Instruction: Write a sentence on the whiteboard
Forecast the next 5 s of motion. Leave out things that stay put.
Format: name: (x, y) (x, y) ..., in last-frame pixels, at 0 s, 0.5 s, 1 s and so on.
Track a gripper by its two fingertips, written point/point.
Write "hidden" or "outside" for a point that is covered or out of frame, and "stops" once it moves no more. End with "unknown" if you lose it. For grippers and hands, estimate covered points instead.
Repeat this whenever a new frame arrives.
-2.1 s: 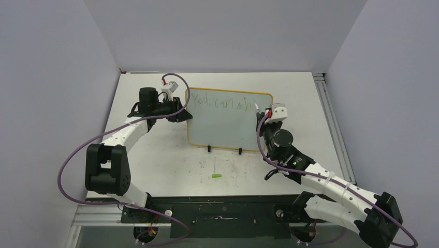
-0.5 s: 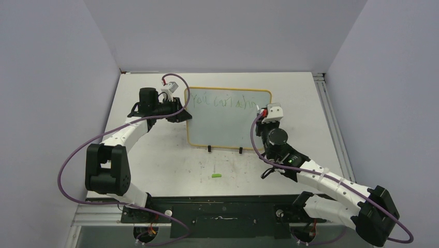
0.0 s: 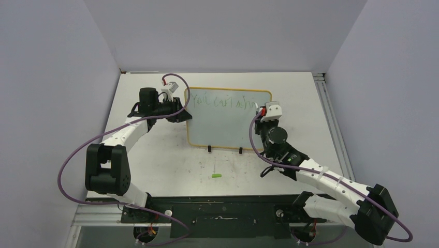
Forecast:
robot's right gripper: (259, 111)/(262, 111) (258, 113)/(261, 113) (259, 115)/(262, 115) (262, 115)/(265, 115) (261, 114)/(264, 113) (260, 112)/(264, 111) (262, 113)/(265, 113) (264, 117)/(267, 117) (265, 111)/(268, 111) stops

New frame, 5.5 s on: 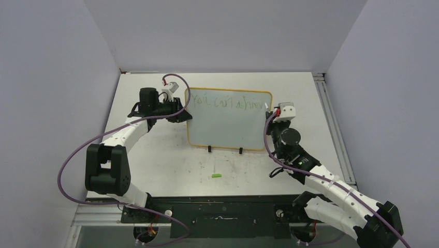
white marker pen: (269, 111) (270, 112) (270, 113) (269, 113) (268, 113) (267, 113) (269, 114) (271, 115) (253, 124) (232, 134) (212, 143)
robot's right gripper: (268, 112)/(271, 111) (269, 115)/(272, 114) (270, 114)/(273, 113) (269, 112)/(272, 111) (267, 112)/(270, 111) (267, 114)/(270, 114) (269, 116)/(272, 116) (271, 116)/(274, 116) (265, 118)/(268, 118) (231, 134)/(234, 133) (211, 145)/(213, 143)

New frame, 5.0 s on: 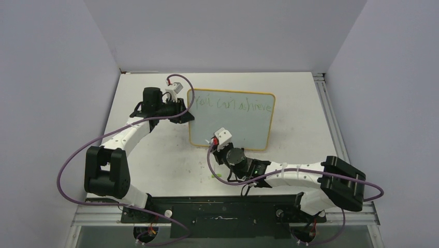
white marker pen: (212, 144) (210, 136) (209, 128) (209, 127) (209, 129) (210, 128) (211, 127) stops
robot's right gripper: (211, 145)/(214, 143) (204, 135)/(206, 133) (208, 127)/(211, 126) (209, 127)/(212, 125) (210, 130)/(212, 128) (210, 128)/(212, 126) (211, 126)/(214, 125) (214, 128)/(216, 127) stops

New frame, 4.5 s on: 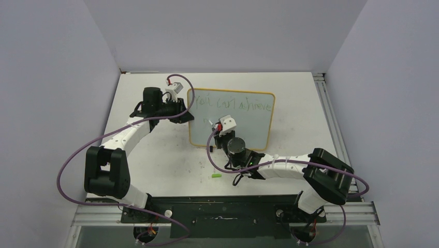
white marker pen: (214, 127) (215, 127) (218, 124) (219, 126) (219, 129) (219, 129) (221, 127) stops
robot's right gripper: (214, 127)/(217, 126) (215, 127)/(218, 125) (219, 124)/(222, 123) (219, 127)/(222, 126) (219, 130)/(222, 129) (219, 130)/(222, 129) (221, 127)/(224, 126) (224, 124)/(227, 123) stops

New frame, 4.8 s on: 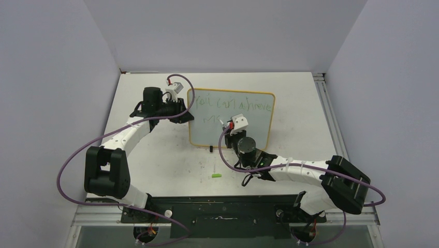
white marker pen: (224, 126) (224, 125) (224, 123) (224, 123) (228, 120) (230, 125) (230, 125) (230, 124) (231, 123) (235, 122) (236, 124)
robot's right gripper: (225, 127)/(228, 126) (225, 125)/(228, 124) (224, 123)/(227, 122) (225, 123)/(227, 122) (228, 120)/(231, 119) (231, 125)/(233, 124) (230, 126)/(233, 125) (231, 124)/(234, 123) (232, 123)/(235, 122) (235, 122)/(237, 122) (235, 126)/(238, 125)

